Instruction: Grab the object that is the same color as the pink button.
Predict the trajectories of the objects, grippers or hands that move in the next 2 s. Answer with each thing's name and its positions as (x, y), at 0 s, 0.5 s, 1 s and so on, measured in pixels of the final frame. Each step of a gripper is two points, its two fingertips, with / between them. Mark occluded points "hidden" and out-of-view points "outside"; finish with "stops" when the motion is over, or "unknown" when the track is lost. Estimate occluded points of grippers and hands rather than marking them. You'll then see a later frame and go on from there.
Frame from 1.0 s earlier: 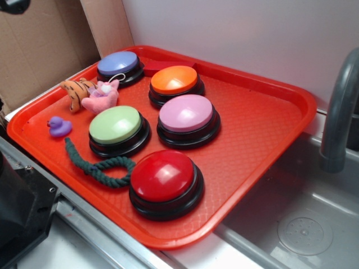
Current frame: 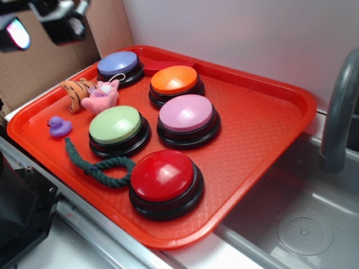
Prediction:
pink plush bunny: (102, 98) (102, 98) (98, 99) (95, 101) (93, 101)
robot's right gripper: (26, 49)/(71, 42) (70, 87)/(111, 75) (87, 104)/(124, 92) (88, 111)/(123, 98) (92, 109)/(114, 102)

